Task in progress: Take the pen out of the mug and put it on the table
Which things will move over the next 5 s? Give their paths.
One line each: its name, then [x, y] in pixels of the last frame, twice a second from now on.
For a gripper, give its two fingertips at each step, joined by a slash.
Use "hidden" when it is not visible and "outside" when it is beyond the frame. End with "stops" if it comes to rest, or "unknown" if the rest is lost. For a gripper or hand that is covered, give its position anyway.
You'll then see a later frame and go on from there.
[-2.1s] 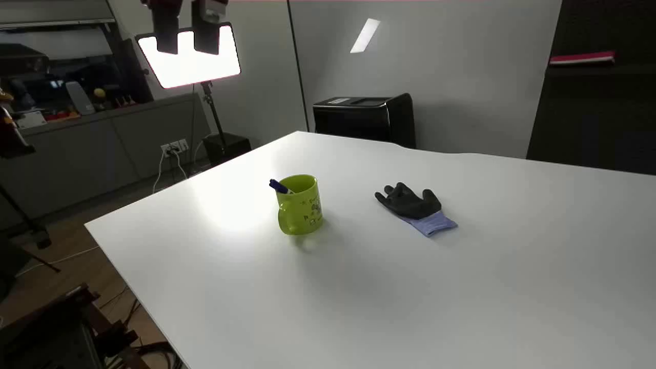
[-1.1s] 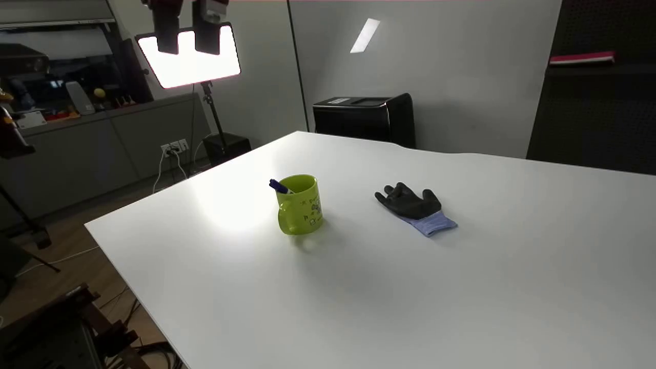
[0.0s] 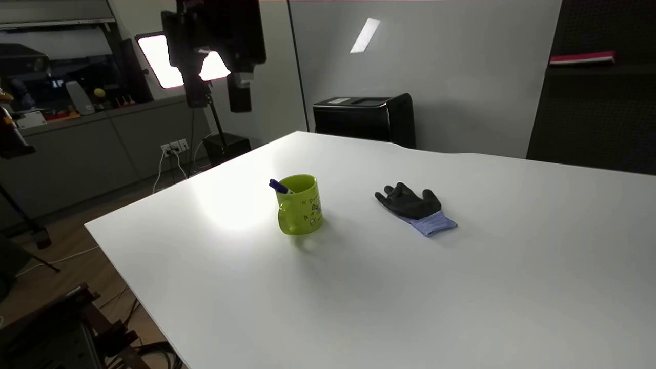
gripper: [241, 110]/[201, 106] [263, 120]/[224, 114] [274, 126]/[237, 120] [278, 144]/[245, 137] [279, 149]/[246, 142] [279, 149]/[246, 142] [287, 165]/[253, 162] [296, 175]/[263, 172] [297, 180]/[267, 176] [294, 190]/[265, 186] [307, 184]/[278, 182]

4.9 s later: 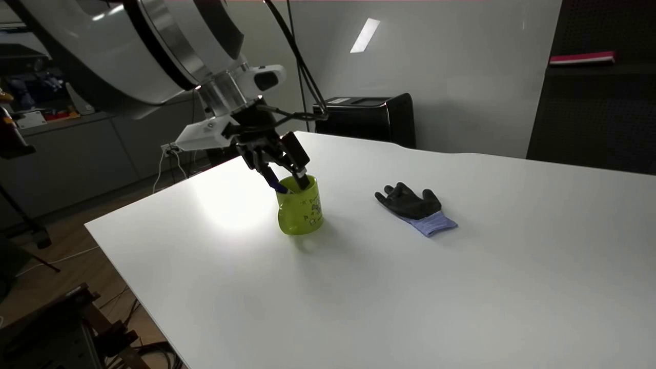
gripper: [304, 185]/[275, 183] [309, 185]/[280, 183] [308, 183]/[280, 183] [306, 173]/[279, 173] [303, 173]/[277, 172] [296, 176]/[271, 173] [295, 178]/[270, 175] [293, 179]/[269, 175] [291, 180]/[267, 176] [293, 182]/[271, 177] [295, 185]/[274, 179]

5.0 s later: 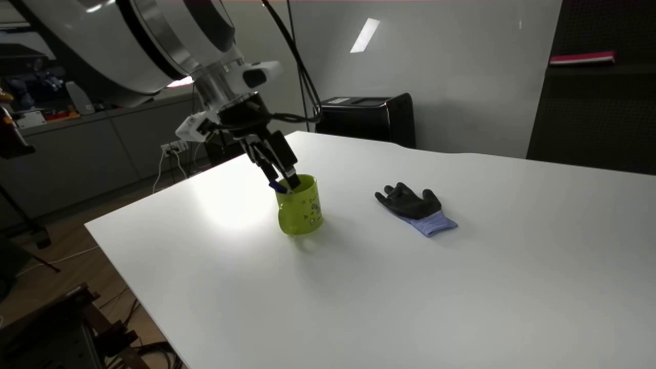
white pen with blue cap: [292, 197] [295, 198] [301, 193] [311, 177] [321, 161] [328, 140] [310, 140] [283, 157] [269, 175] [269, 193] [267, 206]
green mug: [299, 205] [301, 205] [306, 204] [317, 201] [328, 198] stops
gripper: [295, 185]/[274, 179] [289, 188]/[272, 182] [285, 190]/[277, 187] [286, 187]/[282, 186] [302, 153]/[297, 153] [312, 125]/[307, 125] [293, 124]/[287, 124] [263, 154]/[257, 155] [252, 169]/[246, 170] [251, 191]/[246, 191] [248, 211]/[242, 211]

